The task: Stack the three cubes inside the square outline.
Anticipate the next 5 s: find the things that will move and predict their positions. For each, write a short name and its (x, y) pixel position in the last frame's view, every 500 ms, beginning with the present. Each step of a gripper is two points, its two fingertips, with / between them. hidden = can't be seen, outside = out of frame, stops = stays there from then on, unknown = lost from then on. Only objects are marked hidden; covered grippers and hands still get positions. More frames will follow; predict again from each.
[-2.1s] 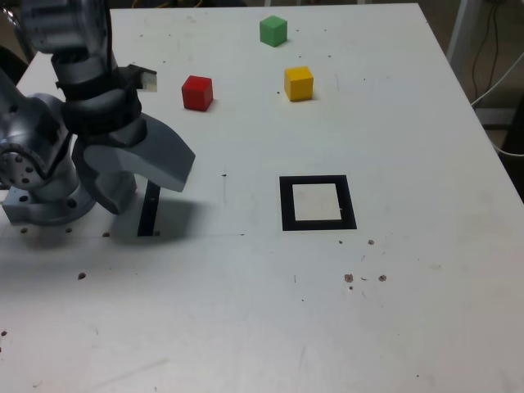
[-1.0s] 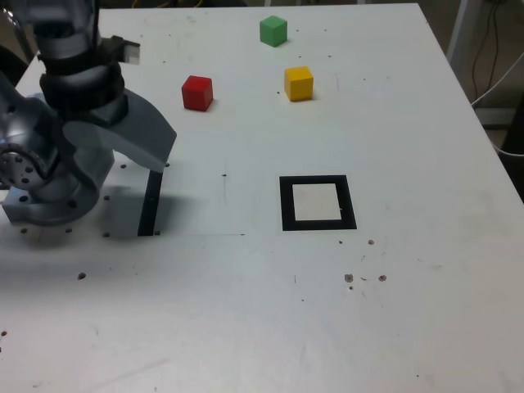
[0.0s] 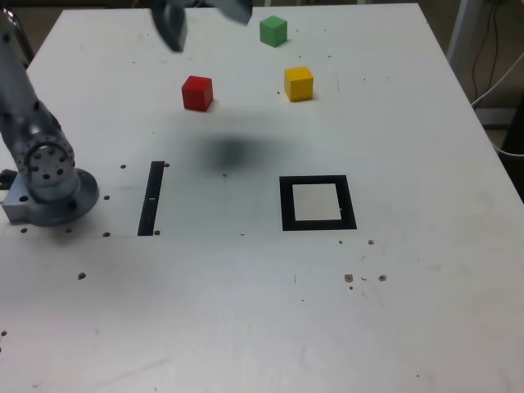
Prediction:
red cube: (197, 93) (197, 93) (197, 93) (197, 93) (198, 93) (203, 92) (203, 92) (204, 89) (210, 85) (232, 109) (264, 146)
gripper: (254, 47)/(184, 46) (218, 42)/(159, 34) (226, 82)/(169, 77) (226, 95)/(176, 87) (230, 107)/(183, 100) (232, 106)/(191, 100) (223, 106)/(192, 102) (209, 102)/(196, 101) (214, 99)/(202, 98) (236, 123)/(222, 120) (264, 166)/(248, 164)

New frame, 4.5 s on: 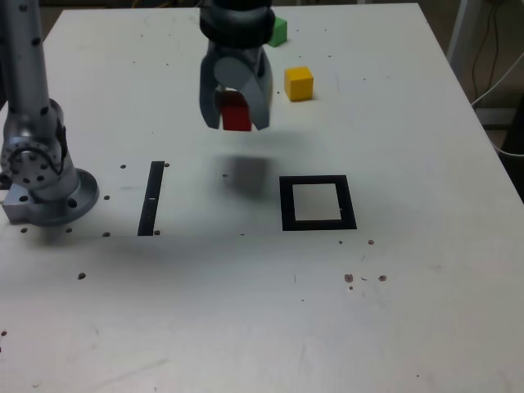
red cube: (235, 111) (266, 148) (298, 185) (308, 196) (314, 197) (316, 195) stops
gripper: (239, 125)/(225, 123) (266, 168)/(251, 166) (302, 203)/(286, 200) (317, 215)/(297, 211) (351, 219)/(301, 208) (365, 210)/(295, 194) (340, 140)/(269, 128) (342, 44)/(277, 44) (333, 69)/(277, 65) (325, 85)/(276, 81) (319, 93)/(281, 92)

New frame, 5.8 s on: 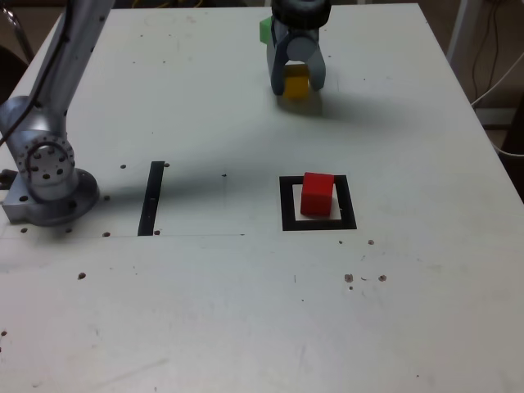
yellow cube: (296, 82) (301, 65) (300, 112) (306, 139) (312, 162) (314, 165) (316, 169) stops
gripper: (302, 90)/(285, 89) (311, 77)/(294, 76) (309, 123)/(291, 119) (303, 165)/(283, 160) (322, 176)/(302, 172) (321, 182)/(300, 177) (332, 189)/(302, 182) (369, 197)/(298, 180) (359, 161)/(285, 146) (332, 63)/(263, 60) (329, 11)/(271, 18)

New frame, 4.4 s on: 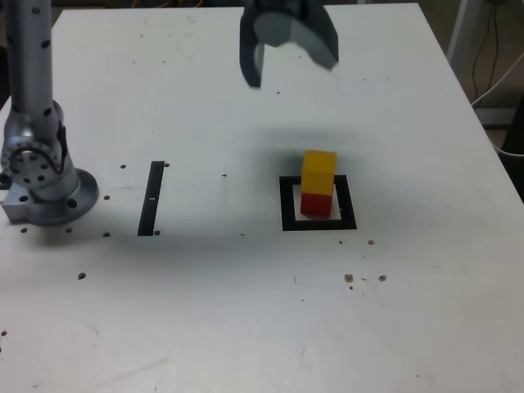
green cube: (273, 31) (273, 31) (273, 31) (273, 31) (273, 31) (274, 31) (273, 31) (272, 32) (271, 25) (271, 16) (282, 28)
gripper: (332, 86)/(262, 79) (333, 11)/(271, 17) outside/(260, 4) outside/(245, 7) (291, 13)/(253, 24) (296, 22)/(261, 33) (288, 32)/(259, 41) (286, 38)/(262, 45) (279, 38)/(265, 43) (274, 26)/(265, 28) (301, 31)/(288, 30)

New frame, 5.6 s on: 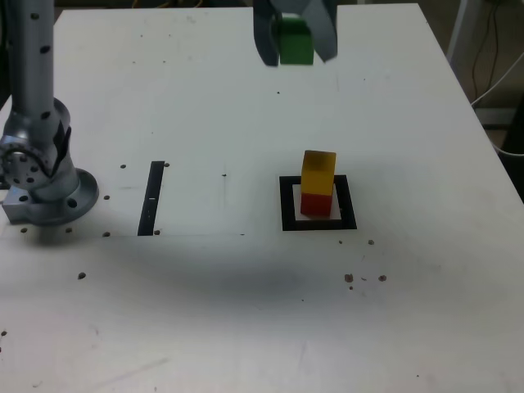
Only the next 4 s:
green cube: (295, 42) (295, 90) (300, 124) (312, 141) (316, 147) stops
gripper: (304, 59)/(286, 58) (306, 104)/(287, 102) (307, 141)/(289, 138) (319, 159)/(301, 155) (329, 167)/(303, 161) (373, 173)/(297, 154) (347, 125)/(263, 113) (262, 138)/(185, 131) (191, 205)/(122, 188)

